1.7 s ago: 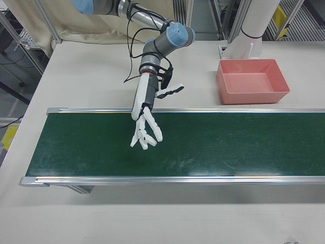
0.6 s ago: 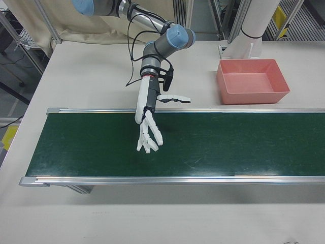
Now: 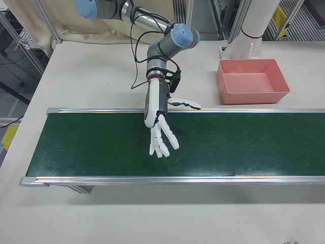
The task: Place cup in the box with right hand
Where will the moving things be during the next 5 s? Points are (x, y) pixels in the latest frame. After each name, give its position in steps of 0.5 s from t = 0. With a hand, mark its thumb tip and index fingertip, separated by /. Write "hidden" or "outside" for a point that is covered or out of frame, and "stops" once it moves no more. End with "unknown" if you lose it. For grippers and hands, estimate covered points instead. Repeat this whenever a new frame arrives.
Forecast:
white five-fingered robot hand: (201, 107)/(177, 148) (214, 114)/(194, 155) (227, 119)/(209, 162) (223, 115)/(204, 159) (219, 110)/(199, 156) (219, 109)/(200, 156) (224, 111)/(207, 158) (230, 114)/(213, 160) (232, 116)/(217, 161) stops

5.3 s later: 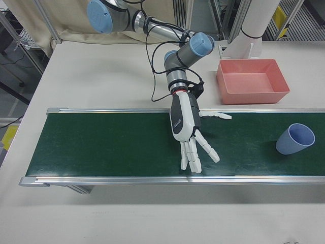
blue plastic cup: (295, 139) (277, 139) (256, 139) (236, 138) (218, 135) (210, 119) (203, 103) (199, 88) (222, 76) (245, 64) (261, 58)
white five-fingered robot hand: (231, 118)/(218, 161) (231, 119)/(218, 161) (229, 119)/(216, 161) (228, 120)/(215, 161) (226, 118)/(213, 158) (222, 106)/(210, 143) (217, 95)/(208, 128) (216, 83)/(209, 113) (236, 69)/(232, 97) (256, 56)/(255, 81) (269, 45)/(272, 71)

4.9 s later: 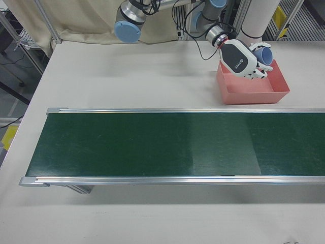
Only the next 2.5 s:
blue plastic cup: (262, 56) (259, 64) (246, 85) (244, 88) stops
white five-fingered robot hand: (270, 46)/(272, 69) (268, 41)/(275, 75) (268, 25)/(281, 65) (251, 15)/(261, 67) (219, 15)/(224, 77) (145, 45)/(139, 111)

